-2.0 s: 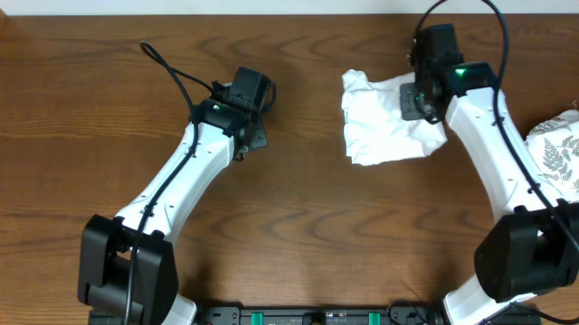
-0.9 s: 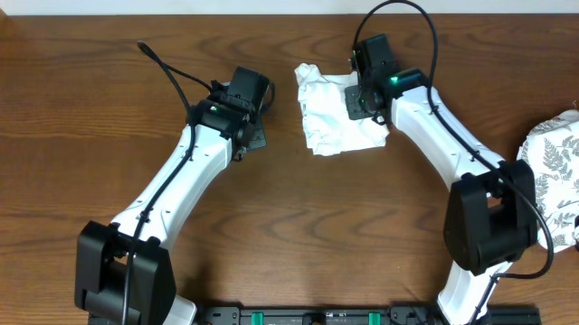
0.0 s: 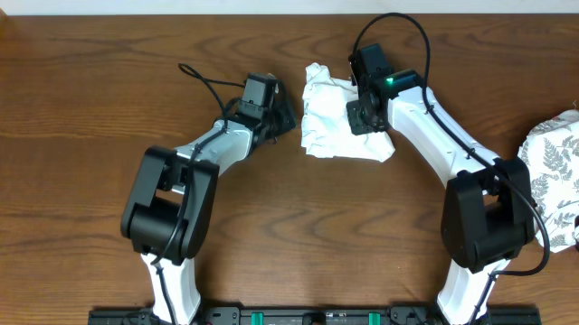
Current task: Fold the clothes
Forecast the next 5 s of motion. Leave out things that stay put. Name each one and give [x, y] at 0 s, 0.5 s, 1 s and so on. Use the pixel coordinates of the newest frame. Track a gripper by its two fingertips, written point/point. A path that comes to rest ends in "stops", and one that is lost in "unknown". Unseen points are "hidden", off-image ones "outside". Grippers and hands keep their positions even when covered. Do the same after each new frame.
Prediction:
folded white cloth: [345, 116] [354, 121] [352, 123] [351, 123] [351, 123] [350, 123] [349, 124] [348, 125] [346, 125] [330, 116] [330, 116]
robot's left gripper: [294, 114]/[295, 114] [319, 128]/[320, 128] [330, 138]/[330, 138] [332, 140]/[333, 140] [332, 140]/[333, 140] [306, 144]/[313, 144] [298, 118]/[312, 119] [329, 124]/[343, 127] [337, 128]/[347, 131] [314, 116]/[324, 118] [311, 112]/[325, 115]
robot's right gripper: [367, 122]/[368, 122] [376, 121]/[377, 121] [354, 112]/[356, 112] [328, 123]/[355, 121] [358, 109]/[364, 109] [368, 108]/[368, 108] [345, 142]/[345, 142] [369, 116]/[369, 116] [373, 124]/[373, 124] [365, 148]/[365, 148] [371, 140]/[371, 140]

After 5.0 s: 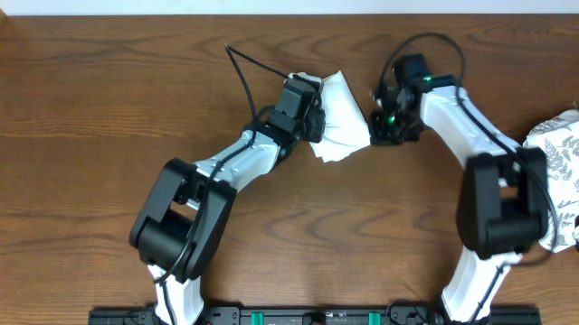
folded white cloth: [330, 116] [334, 116] [336, 122] [323, 117] [312, 111] [315, 111] [312, 113] [285, 147] [280, 153] stops
robot's left gripper: [311, 112]/[325, 115] [312, 100]/[326, 105] [298, 108]/[312, 112] [275, 92]/[291, 95] [264, 100]/[294, 101] [280, 126]/[310, 117] [267, 144]/[295, 133] [218, 147]/[243, 133] [230, 167]/[259, 152] [244, 166]/[269, 145] [248, 165]/[272, 144]
robot's right gripper: [371, 140]/[371, 140] [339, 115]/[339, 115] [343, 144]/[343, 144] [356, 159]/[356, 159] [347, 123]/[371, 120] [342, 93]/[376, 87] [330, 128]/[338, 127] [296, 168]/[314, 160] [330, 133]/[352, 127] [309, 146]/[314, 143] [306, 156]/[306, 156]

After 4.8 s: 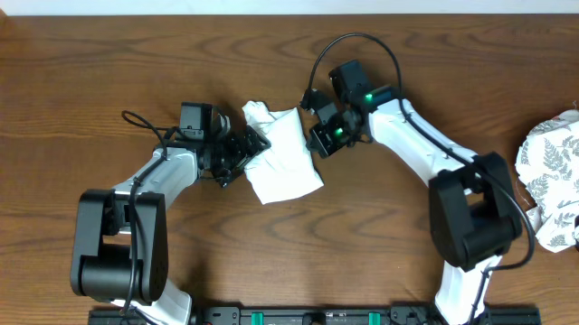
folded white cloth: [280, 153] [278, 153] [247, 140] [216, 126] [156, 132] [138, 137] [134, 139] [134, 142] [133, 144] [130, 148] [128, 151]
robot's left gripper: [246, 167]/[270, 145] [256, 166]/[280, 146] [267, 154]/[269, 153] [215, 122]/[217, 121] [133, 133]/[133, 131] [130, 144]/[131, 141] [125, 156]/[126, 133] [103, 154]/[113, 129] [92, 147]/[115, 131] [108, 164]/[129, 150] [94, 119]/[133, 108]
robot's right gripper: [307, 148]/[307, 148] [304, 157]/[304, 157] [305, 158]/[305, 158] [330, 143]/[330, 143] [325, 148]/[325, 148] [326, 152]/[326, 152] [326, 152]/[326, 152] [326, 153]/[326, 153] [325, 152]/[325, 152] [324, 153]/[324, 153] [354, 95]/[380, 94]

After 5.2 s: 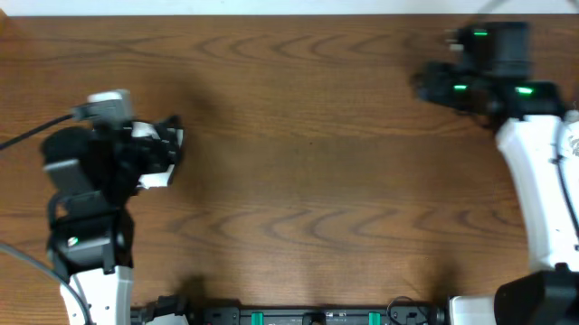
robot's left gripper: [145, 121]/[183, 119] [226, 137]/[261, 144] [204, 139]/[250, 143] [203, 139]/[248, 143] [203, 139]/[248, 143] [203, 139]/[248, 143] [203, 139]/[248, 143] [203, 139]/[248, 143] [203, 139]/[249, 143] [117, 198]/[166, 183] [113, 221]/[160, 200]
robot's right gripper: [421, 79]/[448, 87] [429, 88]/[471, 101] [417, 90]/[458, 101] [416, 92]/[457, 103] [425, 98]/[479, 96] [417, 194]/[465, 193] [414, 199]/[459, 200] stops

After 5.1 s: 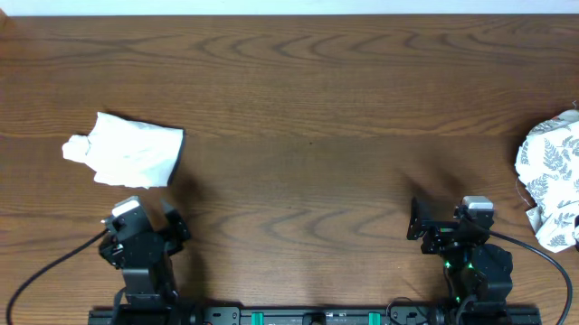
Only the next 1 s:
robot's left gripper: [123, 223]/[168, 203] [140, 222]/[182, 205] [140, 221]/[182, 204]

